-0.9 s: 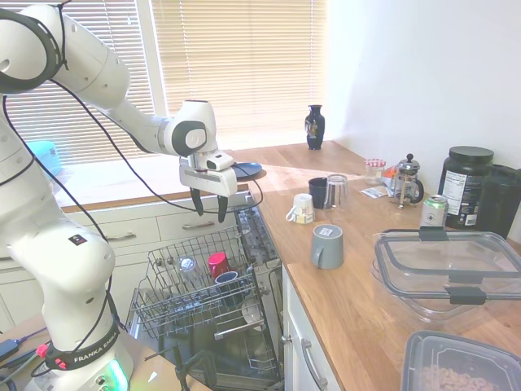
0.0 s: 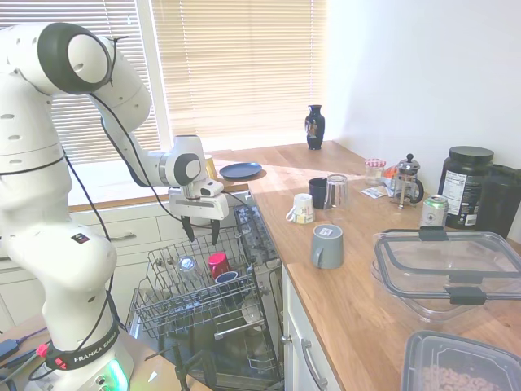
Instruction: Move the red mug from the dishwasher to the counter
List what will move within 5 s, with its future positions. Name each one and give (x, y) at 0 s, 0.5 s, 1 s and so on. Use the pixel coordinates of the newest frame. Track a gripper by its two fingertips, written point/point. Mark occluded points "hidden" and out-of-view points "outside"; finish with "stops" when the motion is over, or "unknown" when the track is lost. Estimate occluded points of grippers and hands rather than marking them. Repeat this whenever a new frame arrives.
red mug: (219, 266) (219, 266) (219, 266) (219, 266) (219, 266) (219, 266) (219, 266) (219, 266) (219, 266) (218, 258) (212, 216)
gripper: (214, 242)/(194, 240) (213, 254)/(194, 254) (216, 257)/(196, 258) (220, 264)/(201, 265) (222, 270)/(203, 272) (223, 273)/(204, 275) (224, 273)/(205, 274) (221, 273)/(211, 273) (218, 273)/(215, 273) (216, 263)/(215, 263) (209, 219)/(208, 219)

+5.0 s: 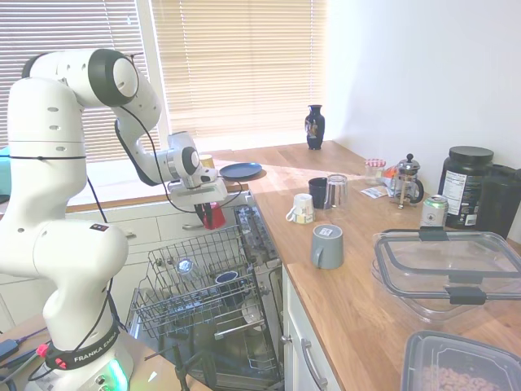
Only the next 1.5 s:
red mug: (212, 216) (237, 204) (261, 191) (270, 196)
gripper: (209, 219)/(208, 219) (229, 194)/(228, 194) (254, 199)/(254, 199) (265, 204)/(264, 204)

